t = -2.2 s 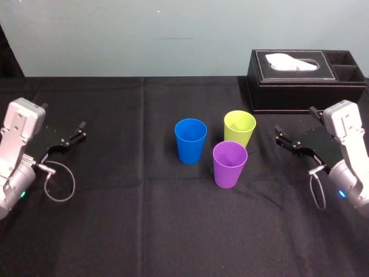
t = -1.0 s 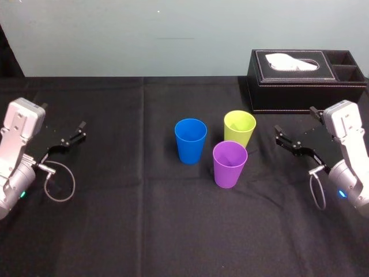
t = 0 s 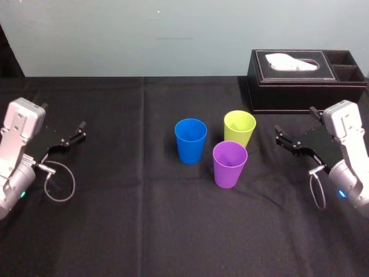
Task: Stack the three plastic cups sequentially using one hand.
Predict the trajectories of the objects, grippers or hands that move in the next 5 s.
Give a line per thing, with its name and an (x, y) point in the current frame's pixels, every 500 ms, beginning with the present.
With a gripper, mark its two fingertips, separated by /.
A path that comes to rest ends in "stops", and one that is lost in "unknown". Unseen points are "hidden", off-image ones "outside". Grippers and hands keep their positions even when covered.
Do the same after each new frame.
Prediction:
robot's right gripper: (277, 126)/(309, 110) (277, 126)/(309, 110) (277, 126)/(309, 110) (277, 126)/(309, 110) (275, 123)/(307, 106) (270, 157)/(300, 139) (249, 179)/(277, 161) (234, 172)/(261, 155) (222, 171)/(249, 153) (213, 171)/(239, 154) (211, 169)/(238, 152)

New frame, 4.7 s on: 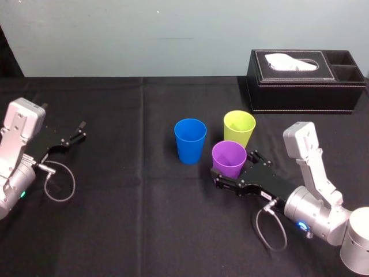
purple plastic cup: (228, 163) (228, 163) (224, 153) (213, 129) (202, 106) (196, 106) (192, 113) (191, 124) (190, 137) stops
robot's right gripper: (212, 170)/(238, 152) (212, 169)/(237, 152) (215, 165)/(234, 152) (214, 127)/(234, 113) (189, 107)/(208, 92) (180, 113)/(198, 99) (178, 117)/(196, 103) (178, 121)/(195, 106) (176, 123)/(199, 104) (191, 120)/(216, 102) (231, 147)/(260, 132)

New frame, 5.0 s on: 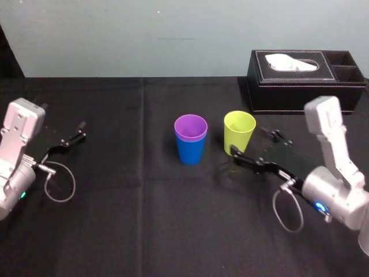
lime green plastic cup: (239, 132) (239, 132) (239, 132) (238, 132) (238, 131) (237, 131) (237, 131) (237, 126) (237, 107) (216, 94) (198, 97)
robot's right gripper: (231, 147)/(260, 132) (240, 152)/(269, 140) (233, 145)/(261, 134) (227, 138)/(254, 127) (225, 133)/(251, 123) (219, 133)/(244, 122) (219, 132)/(242, 123) (222, 130)/(241, 122) (226, 103)/(245, 94) (201, 86)/(221, 75) (182, 100)/(201, 88)

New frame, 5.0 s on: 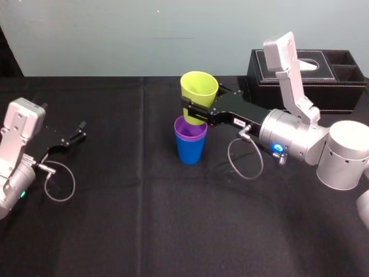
lime green plastic cup: (198, 97) (196, 103) (194, 111) (192, 120) (191, 129) (190, 133) stops
robot's right gripper: (182, 100)/(201, 88) (180, 108)/(198, 96) (179, 111)/(197, 99) (177, 123)/(195, 110) (176, 124)/(196, 109) (176, 124)/(200, 107) (209, 105)/(239, 90) (229, 115)/(261, 104) (237, 120)/(269, 109) stops

